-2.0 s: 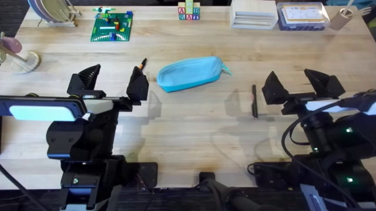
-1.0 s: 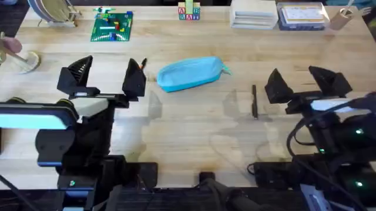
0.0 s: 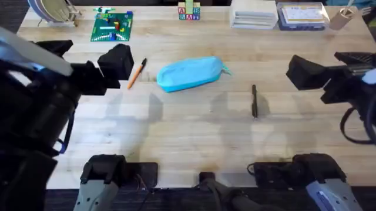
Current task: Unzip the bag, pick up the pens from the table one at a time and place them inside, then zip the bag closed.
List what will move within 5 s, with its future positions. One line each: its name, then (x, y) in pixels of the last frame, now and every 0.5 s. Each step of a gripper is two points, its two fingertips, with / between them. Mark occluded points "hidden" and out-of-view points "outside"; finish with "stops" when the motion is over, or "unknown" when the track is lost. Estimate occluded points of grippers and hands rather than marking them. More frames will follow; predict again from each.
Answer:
robot's left gripper: (72, 42)/(117, 43) (77, 35)/(120, 36) (90, 39)/(128, 40) (92, 40)/(130, 41) (92, 41)/(130, 42) (109, 40)/(145, 52) (135, 39)/(160, 60) (144, 44)/(160, 62) (151, 51)/(162, 71) (152, 51)/(161, 73) (157, 54)/(163, 77)
robot's right gripper: (297, 54)/(338, 52) (292, 45)/(330, 43) (284, 50)/(320, 49) stops

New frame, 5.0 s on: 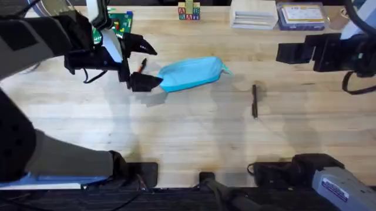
robot's left gripper: (157, 54)/(163, 77) (163, 56)/(168, 79) (165, 60)/(170, 83) (165, 61)/(170, 83) (167, 72)/(167, 72) stops
robot's right gripper: (282, 50)/(318, 49) (282, 50)/(318, 49) (282, 50)/(318, 49) (282, 50)/(318, 49) (282, 50)/(318, 49) (282, 51)/(318, 49) (261, 64)/(287, 49) (249, 66)/(267, 44) (251, 63)/(266, 42) (246, 69)/(257, 49) (241, 70)/(251, 52)

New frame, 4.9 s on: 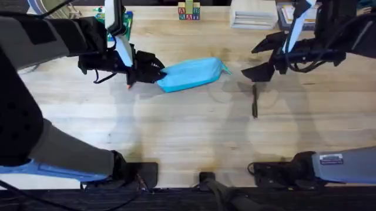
robot's right gripper: (242, 70)/(252, 51) (237, 72)/(246, 53) (229, 76)/(235, 58) (226, 78)/(232, 60) (221, 80)/(226, 62) (221, 80)/(225, 63) (220, 80)/(224, 64) (219, 79)/(223, 65) (221, 72)/(221, 71) (221, 71)/(221, 71) (227, 59)/(227, 59)

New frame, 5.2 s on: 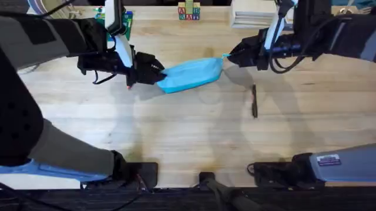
robot's right gripper: (228, 56)/(228, 56) (216, 57)/(216, 57) (202, 60)/(202, 60) (187, 68)/(187, 68) (178, 74)/(178, 74) (167, 77)/(167, 77) (162, 76)/(162, 76) (161, 78)/(161, 78) (164, 85)/(164, 85) (166, 112)/(165, 86) (168, 99)/(172, 70)

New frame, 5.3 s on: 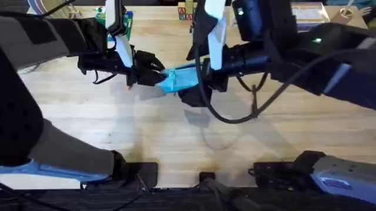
robot's left gripper: (167, 71)/(168, 75) (165, 63)/(169, 84) (165, 63)/(169, 85) (155, 49)/(164, 76) (139, 47)/(159, 70) (138, 58)/(158, 81) stops
robot's right gripper: (177, 90)/(186, 59) (194, 83)/(207, 51) (209, 88)/(223, 56) (219, 97)/(233, 64) (219, 97)/(233, 64) (224, 86)/(240, 53) (240, 34)/(240, 34) (226, 44)/(226, 44) (227, 50)/(227, 50) (221, 62)/(221, 62) (218, 63)/(218, 63)

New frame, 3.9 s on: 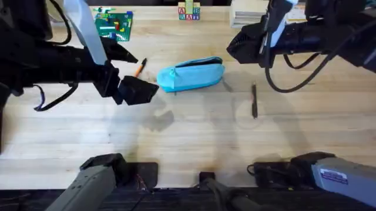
robot's left gripper: (138, 61)/(158, 83) (138, 61)/(158, 83) (138, 61)/(158, 83) (138, 61)/(158, 83) (138, 61)/(158, 83) (138, 61)/(158, 83) (138, 61)/(158, 83) (138, 61)/(158, 83) (138, 61)/(158, 83) (131, 63)/(154, 82) (117, 66)/(144, 81)
robot's right gripper: (227, 48)/(227, 48) (222, 60)/(222, 60) (218, 63)/(218, 63) (214, 67)/(214, 67) (214, 81)/(213, 55) (213, 80)/(214, 55) (217, 64)/(228, 39) (238, 68)/(259, 46) (261, 78)/(293, 70) (266, 83)/(300, 80) (252, 92)/(282, 93)

